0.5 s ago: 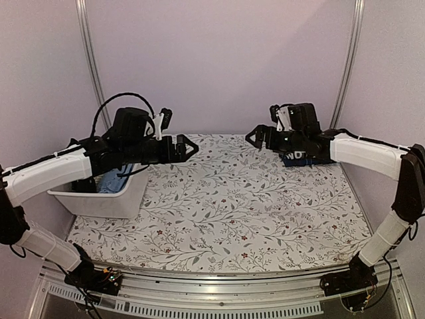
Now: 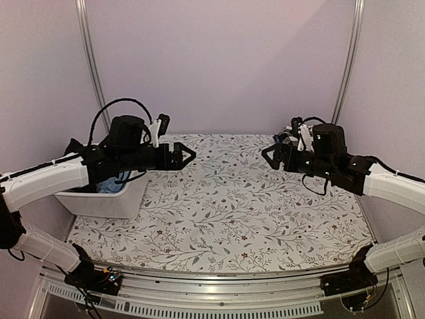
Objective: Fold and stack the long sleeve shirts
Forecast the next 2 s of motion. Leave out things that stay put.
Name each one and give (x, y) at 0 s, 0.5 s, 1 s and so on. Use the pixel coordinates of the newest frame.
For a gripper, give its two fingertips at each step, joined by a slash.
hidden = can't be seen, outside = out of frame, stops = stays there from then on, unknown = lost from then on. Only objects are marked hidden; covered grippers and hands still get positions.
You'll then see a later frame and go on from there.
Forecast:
robot's right gripper: (262, 153)/(283, 156) (272, 144)/(295, 148) (273, 141)/(296, 146) stops

